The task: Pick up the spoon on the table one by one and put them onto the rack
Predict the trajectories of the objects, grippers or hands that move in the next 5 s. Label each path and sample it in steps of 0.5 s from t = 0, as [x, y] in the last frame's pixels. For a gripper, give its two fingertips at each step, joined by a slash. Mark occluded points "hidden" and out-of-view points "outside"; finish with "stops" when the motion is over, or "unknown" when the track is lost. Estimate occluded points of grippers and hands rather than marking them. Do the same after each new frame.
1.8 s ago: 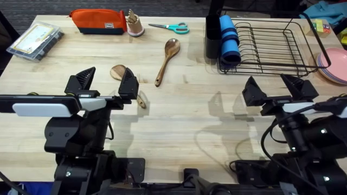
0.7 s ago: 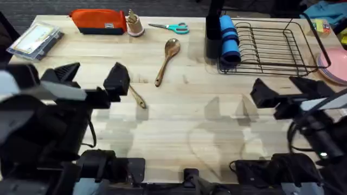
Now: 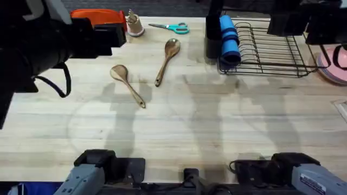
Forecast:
light wooden spoon: [126, 83] [126, 83] [126, 83] [126, 83] [126, 83] [126, 83] [124, 85] [128, 77] [145, 52] [170, 24] [191, 5]
robot's left gripper: [74, 30]/[113, 29] [76, 35]/[112, 30] [86, 58]/[114, 43] [101, 74]/[125, 62] [109, 83]/[131, 72] [117, 86]/[133, 79] [124, 81]/[125, 81] [126, 78]/[126, 78] [144, 45]/[144, 45] [178, 9]/[178, 9] outside

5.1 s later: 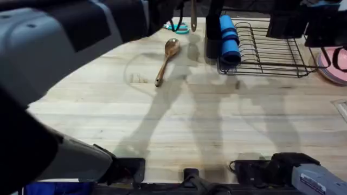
light wooden spoon: [194, 4] [207, 2] [212, 6] [212, 10] [212, 13] [209, 15] [207, 15] stops
robot's left gripper: outside outside outside outside [214, 16]/[214, 16] [212, 19]/[219, 17] [209, 17]/[223, 14] [191, 22]/[210, 19] [161, 34]/[188, 32] [152, 45]/[179, 50] [156, 38]/[182, 44]

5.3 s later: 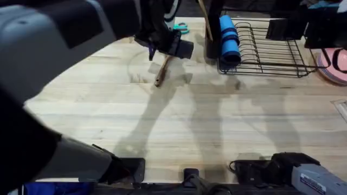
dark wooden spoon: [168, 59] [168, 59] [168, 59] [168, 59] [168, 59] [168, 59] [167, 55] [166, 35] [165, 14] [178, 3] [199, 2]
robot's left gripper: [158, 47]/[182, 54] [158, 56]/[179, 61] [158, 55]/[178, 59] [159, 57]/[179, 61] [159, 58]/[178, 62] [167, 60]/[167, 60] [167, 60]/[167, 60] [168, 40]/[168, 40] [172, 6]/[172, 6] outside outside

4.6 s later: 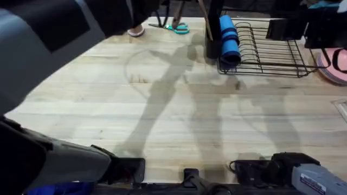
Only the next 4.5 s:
dark wooden spoon: [183, 2] [203, 2] [216, 5] [220, 10] [222, 15] [223, 19] stops
robot's left gripper: outside outside outside outside [225, 11]/[225, 11] [224, 23]/[224, 23] [219, 28]/[228, 28] [218, 27]/[233, 27] [214, 24]/[231, 26] [183, 22]/[211, 27]

